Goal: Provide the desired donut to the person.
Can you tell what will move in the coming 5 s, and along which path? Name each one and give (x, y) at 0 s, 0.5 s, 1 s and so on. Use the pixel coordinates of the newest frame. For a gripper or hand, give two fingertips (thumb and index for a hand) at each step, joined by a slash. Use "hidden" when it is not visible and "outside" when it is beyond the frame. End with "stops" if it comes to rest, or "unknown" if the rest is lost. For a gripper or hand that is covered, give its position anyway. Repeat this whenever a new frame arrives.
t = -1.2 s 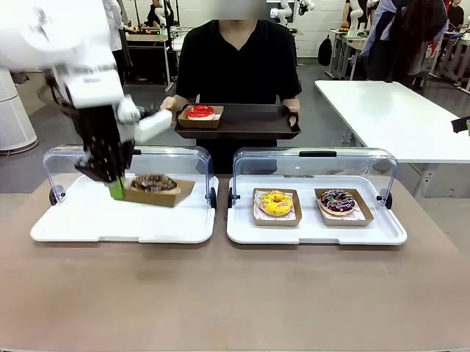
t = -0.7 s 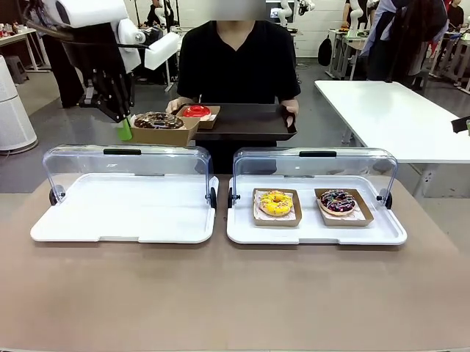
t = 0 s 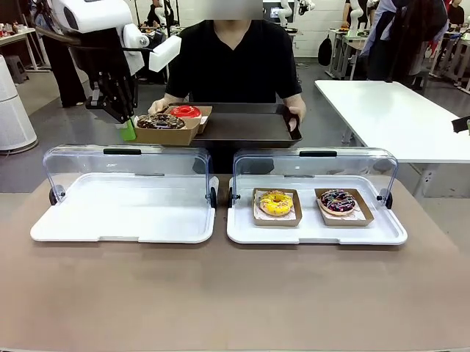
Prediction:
chocolate donut in cardboard box: (165, 130) (165, 129) (166, 130) (208, 106) (241, 124) (239, 132) (239, 135) (236, 136) (235, 136) (234, 128) (258, 117)
red donut in cardboard box: (187, 118) (178, 127) (176, 129) (175, 130) (175, 130) (175, 131) (175, 131) (174, 131) (173, 131) (175, 124) (206, 117)
dark serving tray: (229, 125) (222, 134) (221, 136) (221, 136) (221, 136) (221, 136) (221, 136) (220, 136) (219, 137) (219, 130) (244, 121)
hand on the left: (153, 111)/(161, 122) (145, 116)/(150, 130) (143, 117)/(148, 131) (147, 116)/(145, 131) (147, 116)/(145, 131) (147, 117)/(145, 132) (147, 117)/(145, 133) (147, 117)/(145, 132) (146, 118)/(144, 133) (148, 113)/(146, 127) (181, 110)/(182, 122)
hand on the right: (291, 110)/(292, 128) (291, 116)/(293, 136) (292, 117)/(293, 137) (292, 117)/(294, 136) (292, 117)/(294, 136) (292, 117)/(294, 137) (292, 117)/(293, 137) (291, 117)/(292, 136) (289, 117)/(291, 136) (287, 112)/(290, 130) (298, 103)/(301, 117)
robot's left gripper: (131, 140)/(131, 139) (131, 140)/(131, 139) (131, 140)/(131, 139) (170, 119)/(170, 118) (213, 133)/(213, 133) (214, 142)/(215, 141) (215, 144)/(219, 136) (212, 144)/(221, 127) (209, 143)/(221, 123) (144, 131)/(161, 111) (34, 168)/(61, 143)

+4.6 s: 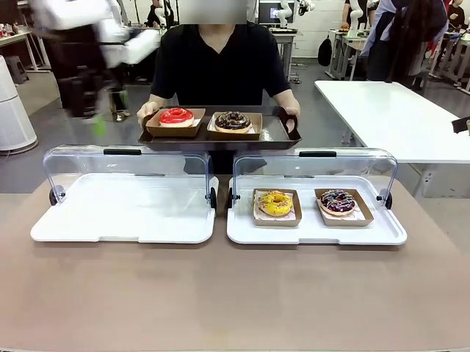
chocolate donut in cardboard box: (234, 125) (264, 115) (293, 105) (321, 99) (344, 95) (365, 100) (385, 109) (401, 118) stops
red donut in cardboard box: (175, 122) (213, 115) (251, 109) (294, 106) (337, 107) (369, 113) (393, 123) (409, 132) stops
dark serving tray: (220, 128) (250, 119) (281, 110) (312, 105) (340, 102) (365, 107) (385, 117) (402, 125) stops
hand on the left: (149, 111)/(146, 125) (189, 109)/(191, 121) (229, 107)/(235, 117) (280, 106)/(287, 115) (332, 110)/(337, 116) (369, 117)/(374, 122) (397, 128)/(402, 134) (416, 138)/(422, 145) stops
hand on the right: (287, 111)/(289, 128) (300, 101)/(303, 115) (313, 91)/(317, 101) (321, 86)/(326, 92) (322, 87)/(326, 90) (334, 87)/(343, 86) (352, 97)/(360, 99) (369, 104)/(376, 108) stops
robot's left gripper: (114, 133)/(134, 112) (30, 174)/(57, 149) (29, 179)/(54, 154) (29, 179)/(54, 154) (25, 183)/(51, 160) (28, 165)/(55, 144) outside/(4, 122) outside outside/(2, 154) outside/(0, 142) outside/(1, 140)

